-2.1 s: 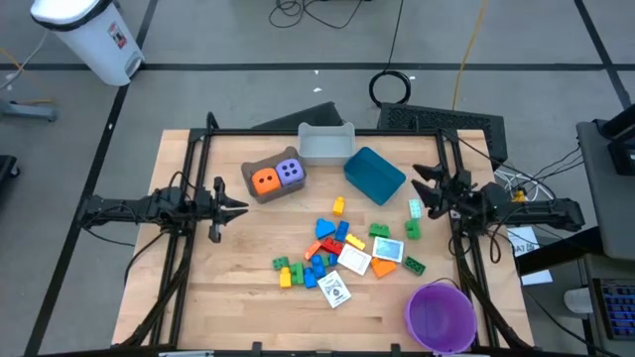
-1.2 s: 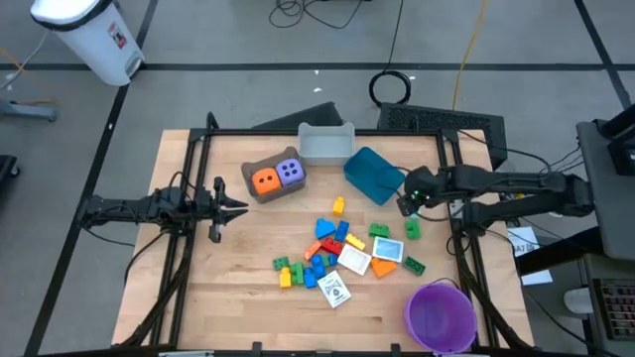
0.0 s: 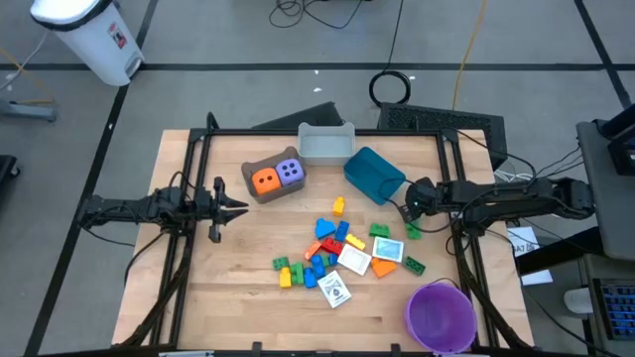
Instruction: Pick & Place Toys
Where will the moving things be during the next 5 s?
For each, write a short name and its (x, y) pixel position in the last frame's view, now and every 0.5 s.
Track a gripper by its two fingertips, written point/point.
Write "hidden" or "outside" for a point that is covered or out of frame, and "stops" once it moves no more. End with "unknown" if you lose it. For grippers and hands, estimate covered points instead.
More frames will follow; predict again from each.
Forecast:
light blue toy brick: hidden hidden hidden (395, 184) (385, 177) (373, 167) (365, 162) (365, 162) (366, 164) stops
robot's right gripper: (410, 207)/(421, 203) (411, 206)/(419, 203) (410, 200)/(417, 197) (399, 192)/(405, 187) (372, 173)/(377, 167) (364, 161)/(369, 155) (361, 168)/(366, 163) (363, 165)/(368, 159) (363, 169)/(368, 163) stops

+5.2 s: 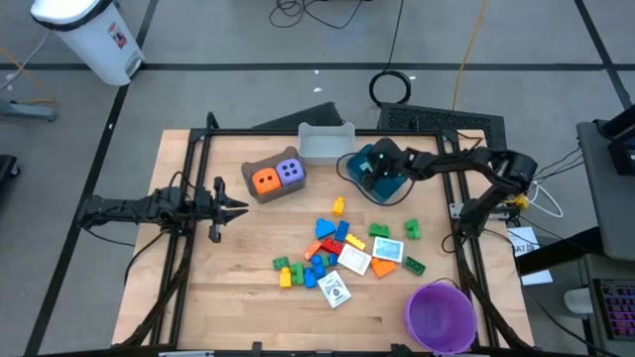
robot's right gripper: (360, 171)/(368, 163) (360, 172)/(369, 161) (380, 196)/(387, 186) (400, 211)/(410, 202) (403, 213)/(414, 204) (405, 215)/(417, 206) (407, 226)/(418, 217) (407, 231)/(419, 223) (406, 232)/(417, 225) (408, 231)/(415, 226) (403, 228)/(409, 223)

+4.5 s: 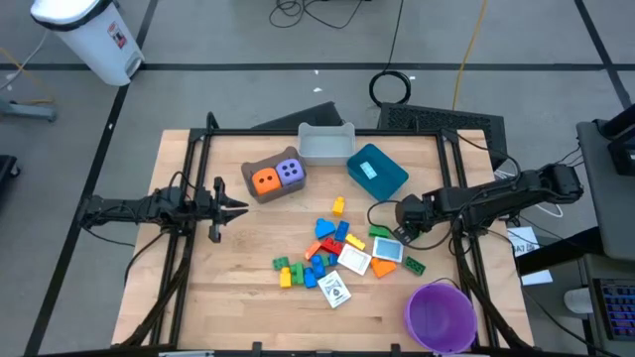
green toy block: (413, 229) hidden (387, 199) (381, 168) (375, 152) (367, 161) (363, 165) (360, 168) stops
robot's right gripper: (408, 231)/(415, 226) (403, 228)/(409, 223) (384, 205)/(390, 200) (377, 167)/(382, 160) (370, 153)/(376, 148) (364, 168)/(370, 163) (360, 171)/(364, 165) (357, 173)/(362, 167) (356, 174)/(362, 166) (355, 169)/(363, 158) (356, 172)/(361, 159)

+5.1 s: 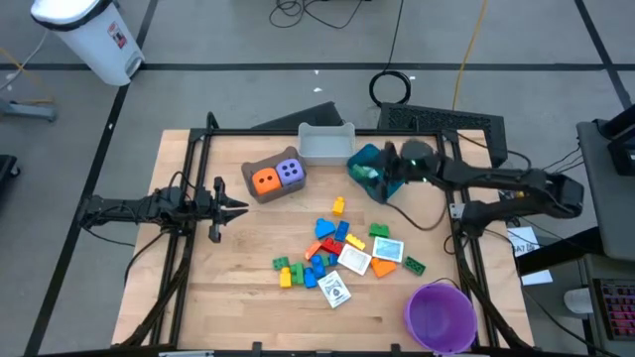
green toy block: (379, 230) (379, 230) (379, 230) (379, 230) (379, 230) (379, 230) (378, 229) (371, 208) (369, 172) (370, 162) (372, 159)
robot's right gripper: (356, 177)/(359, 164) (358, 199)/(358, 183) (367, 223)/(368, 206) (373, 235)/(374, 219) (373, 239)/(374, 224) (373, 235)/(373, 225) (369, 232)/(369, 222) (361, 213)/(363, 204) (359, 167)/(364, 160) (362, 157)/(368, 151) (362, 158)/(367, 152)

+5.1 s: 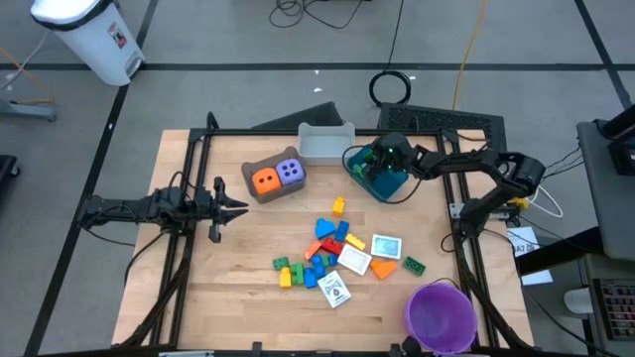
robot's right gripper: (362, 157)/(368, 151) (362, 157)/(368, 151) (361, 158)/(367, 152) (358, 158)/(367, 149) (355, 162)/(364, 149) (380, 211)/(384, 193) (405, 257)/(408, 239) (407, 267)/(412, 249) stops

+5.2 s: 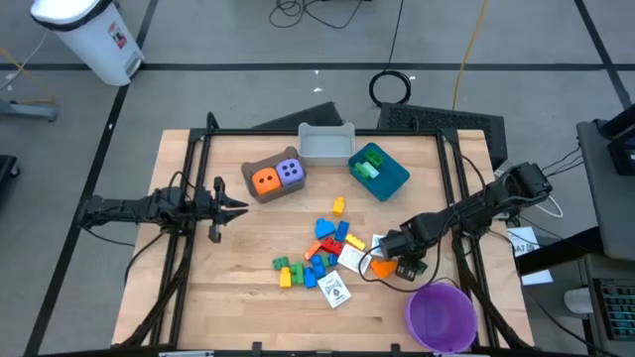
dark green toy brick: (416, 266) (418, 264) hidden (382, 209) (374, 176) (367, 159) (364, 162) (364, 165) hidden hidden hidden
robot's right gripper: (409, 264)/(413, 254) (410, 263)/(413, 254) (401, 243)/(404, 236) (375, 209)/(378, 201) (364, 172)/(369, 164) (361, 157)/(366, 150) (357, 160)/(361, 154) (357, 164)/(361, 156) (358, 161)/(363, 154) (356, 164)/(362, 155) (351, 165)/(358, 153)

